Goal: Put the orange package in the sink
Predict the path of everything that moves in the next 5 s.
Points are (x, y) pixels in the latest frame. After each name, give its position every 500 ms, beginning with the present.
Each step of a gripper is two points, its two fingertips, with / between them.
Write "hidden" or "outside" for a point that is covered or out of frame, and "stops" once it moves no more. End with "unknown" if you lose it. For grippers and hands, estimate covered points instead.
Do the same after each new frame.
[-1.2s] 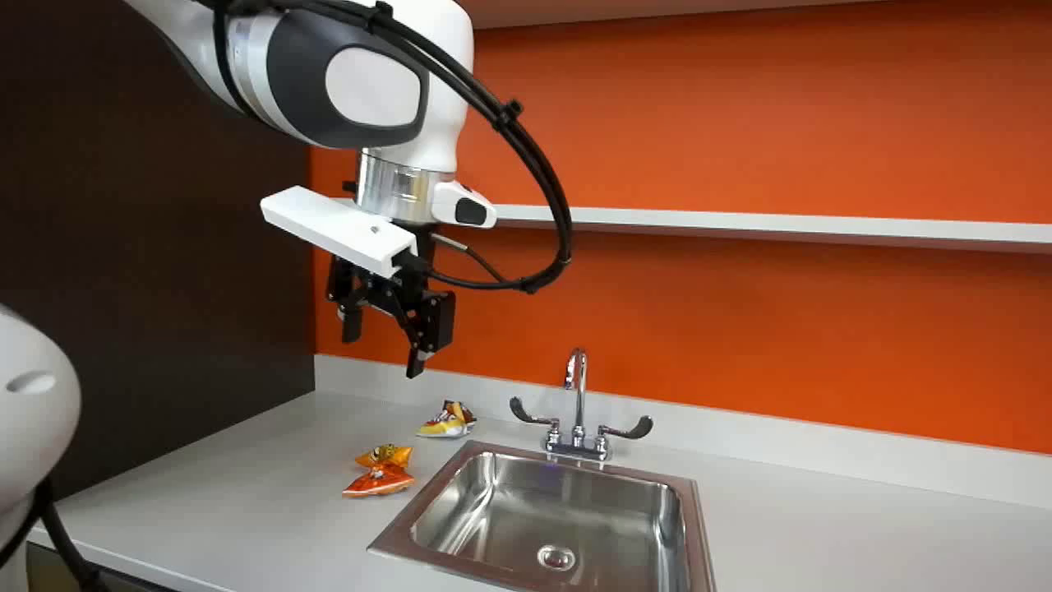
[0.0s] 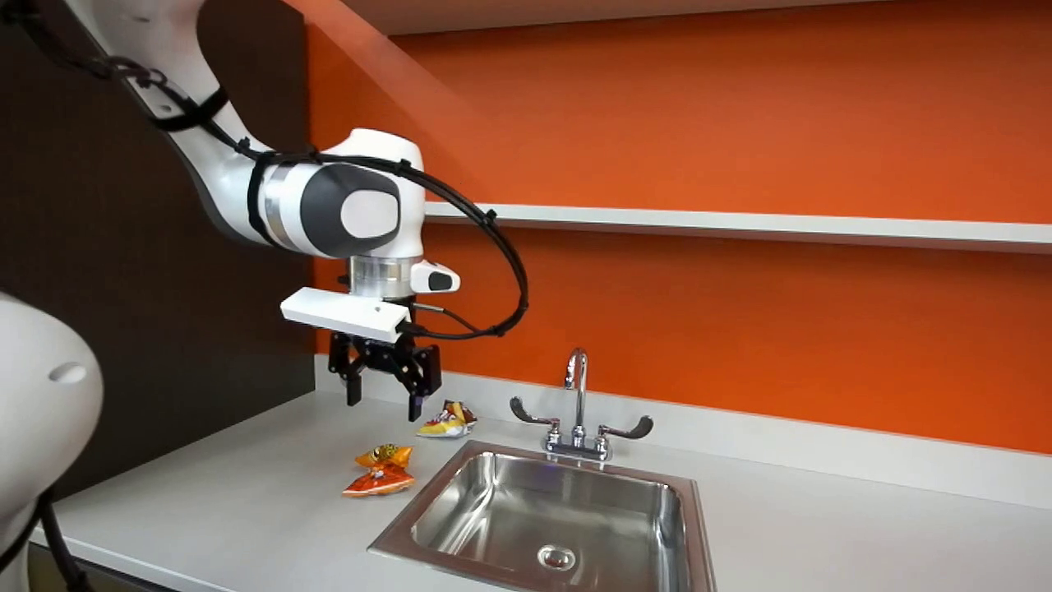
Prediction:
yellow-orange snack package: (385, 457) (385, 457) (385, 457) (385, 457) (385, 457) (387, 457) (389, 457) (391, 457) (398, 443) (422, 422) (465, 416)
red-orange snack package: (380, 480) (380, 480) (380, 480) (380, 480) (380, 480) (380, 480) (381, 478) (383, 477) (389, 461) (411, 440) (453, 435)
gripper: (415, 416)/(357, 404) (407, 441)/(351, 433) (411, 452)/(360, 446) (414, 462)/(365, 457) (414, 463)/(365, 459) (410, 470)/(363, 467) (397, 471)/(377, 469) (393, 467)/(388, 467) (400, 460)/(395, 459) (418, 424)/(413, 424) (465, 428)/(461, 427)

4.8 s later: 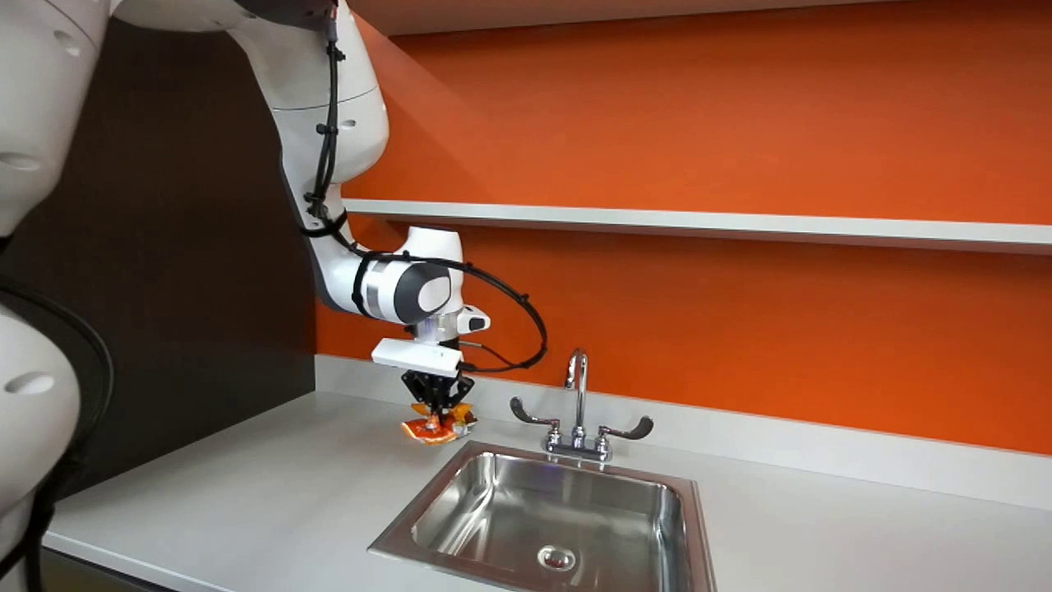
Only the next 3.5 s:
yellow-orange snack package: (441, 411) (498, 425) (523, 469) (516, 507) (509, 543) (508, 554) stops
red-orange snack package: (429, 429) (486, 445) (506, 490) (498, 525) (491, 556) hidden hidden hidden
gripper: (441, 423)/(437, 422) (501, 439)/(497, 438) (519, 484)/(514, 482) (507, 536)/(503, 534) (503, 561)/(499, 558) (513, 566)/(489, 554) (522, 522)/(477, 504) (507, 495)/(458, 481)

